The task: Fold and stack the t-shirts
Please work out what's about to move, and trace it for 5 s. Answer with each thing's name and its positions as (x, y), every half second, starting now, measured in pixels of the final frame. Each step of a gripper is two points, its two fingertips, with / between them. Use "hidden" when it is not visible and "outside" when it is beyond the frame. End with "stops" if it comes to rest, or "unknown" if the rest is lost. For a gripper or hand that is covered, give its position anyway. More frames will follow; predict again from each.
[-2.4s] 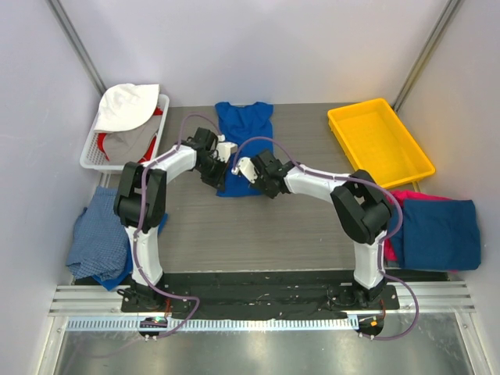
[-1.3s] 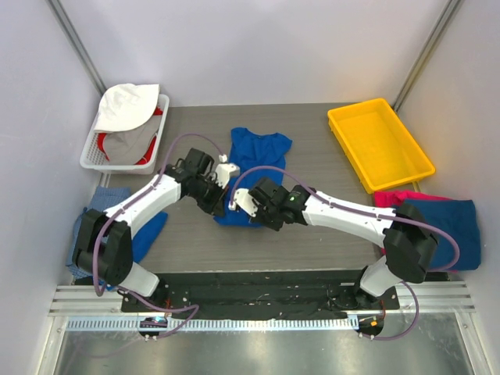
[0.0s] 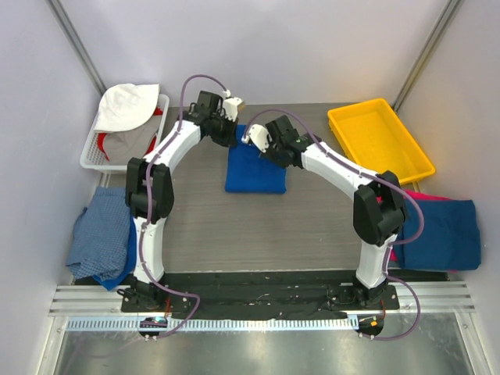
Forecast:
royal blue t-shirt: (256, 161) (258, 157) (261, 153) (260, 147) (255, 139) (254, 138) (256, 138) stops
robot's left gripper: (236, 144)/(236, 144) (238, 140)/(238, 140) (238, 135)/(238, 135) (233, 127)/(233, 127) (228, 114)/(228, 114) (229, 118)/(229, 118) (227, 119)/(232, 122) (217, 115)/(232, 122) (214, 103)/(233, 111) (207, 83)/(231, 92) (210, 111)/(231, 121)
robot's right gripper: (280, 160)/(280, 159) (282, 151)/(282, 150) (282, 142)/(283, 142) (279, 129)/(280, 128) (276, 120)/(277, 119) (276, 123)/(276, 123) (279, 125)/(280, 123) (286, 122)/(291, 115) (288, 117)/(294, 110) (286, 115)/(296, 106) (273, 122)/(288, 108)

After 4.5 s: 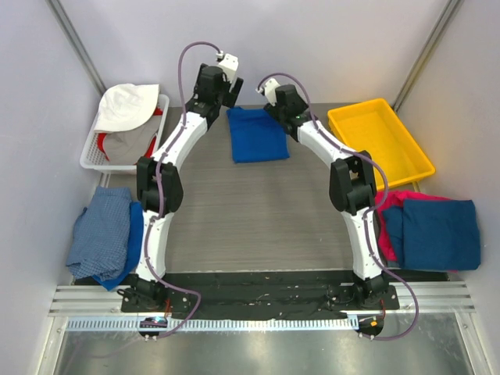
royal blue t-shirt: (258, 136) (258, 136) (259, 140) (259, 143) (261, 156) (258, 174) (258, 179) (258, 177) (258, 175) (258, 171) (259, 169)
robot's left gripper: (207, 85)/(231, 94) (210, 110)/(232, 121) (223, 116)/(243, 128) (225, 129)/(244, 141) (227, 140)/(246, 153) (225, 165)/(242, 179) (219, 182)/(235, 197) (228, 150)/(246, 165) (226, 143)/(243, 156) stops
robot's right gripper: (284, 115)/(297, 104) (272, 123)/(288, 109) (272, 136)/(286, 123) (273, 141)/(288, 127) (275, 156)/(289, 140) (277, 175)/(291, 158) (276, 190)/(290, 172) (275, 180)/(288, 160) (278, 163)/(291, 145) (278, 155)/(291, 137) (277, 154)/(290, 137)

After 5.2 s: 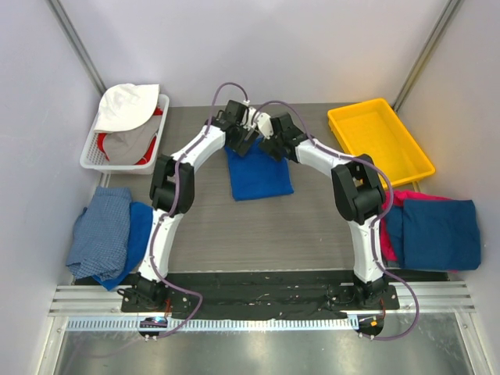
robot's left gripper: (225, 139)/(243, 152) (222, 124)/(241, 137) (221, 124)/(240, 137) (221, 131)/(239, 144) (221, 134)/(238, 147) (220, 133)/(238, 146) (222, 129)/(241, 142) (227, 140)/(245, 154) (227, 146)/(244, 160) (226, 155)/(242, 169) (226, 156)/(242, 170)
robot's right gripper: (278, 151)/(291, 134) (279, 137)/(295, 120) (279, 143)/(294, 126) (278, 144)/(293, 128) (280, 149)/(294, 134) (287, 138)/(304, 123) (294, 149)/(314, 140) (287, 159)/(301, 158) (284, 160)/(296, 161) (281, 159)/(291, 161) (272, 162)/(281, 164)

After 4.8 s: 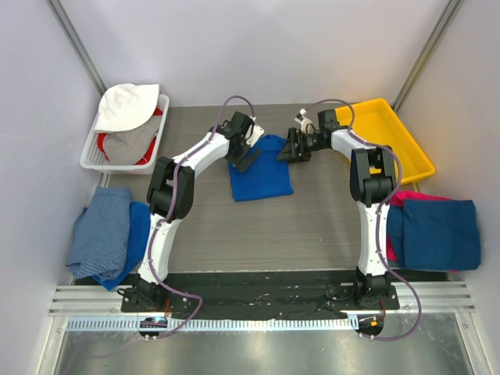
royal blue t-shirt: (259, 168) (259, 169) (255, 172) (256, 175) (279, 179) (311, 187) (358, 190) (389, 203) (410, 214) (423, 224) (431, 230)
robot's left gripper: (225, 156)/(242, 170) (225, 156)/(242, 170) (226, 157)/(242, 172) (225, 158)/(241, 172) (225, 143)/(242, 158) (217, 128)/(236, 143) (216, 138)/(234, 153) (216, 138)/(234, 154) (216, 138)/(235, 154) (218, 145)/(235, 161) (219, 146)/(237, 162)
robot's right gripper: (275, 161)/(285, 163) (270, 163)/(278, 166) (261, 169)/(269, 171) (266, 176)/(266, 176) (283, 177)/(283, 177) (318, 178)/(319, 178) (371, 180)/(371, 180) (401, 196)/(401, 196) (429, 208)/(429, 208) (442, 230)/(443, 230) (456, 221)/(457, 221)

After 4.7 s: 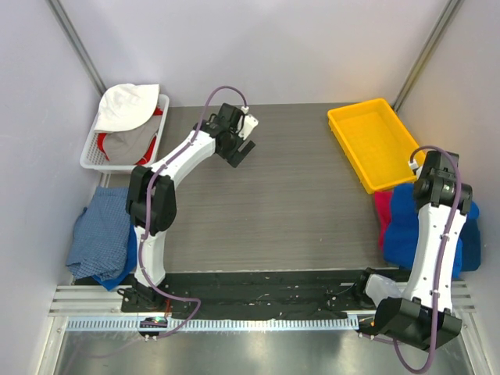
royal blue t-shirt: (428, 229) (434, 230) (440, 231) (444, 232) (443, 234) (443, 231) stops
robot's left gripper: (219, 147)/(236, 162) (220, 144)/(237, 159) (221, 144)/(238, 159) (221, 144)/(238, 159) (222, 145)/(239, 160) (223, 145)/(240, 161) (224, 148)/(241, 163) (224, 148)/(241, 164) (217, 145)/(238, 160) (192, 133)/(219, 140) (186, 132)/(215, 136)
robot's right gripper: (450, 228)/(450, 227) (459, 224)/(460, 224) (470, 230)/(473, 229) (471, 226)/(487, 222) (472, 213)/(497, 209) (451, 220)/(471, 215) (447, 214)/(467, 208) (457, 186)/(480, 181) (418, 175)/(446, 172) (346, 152)/(369, 146) (322, 142)/(347, 138)

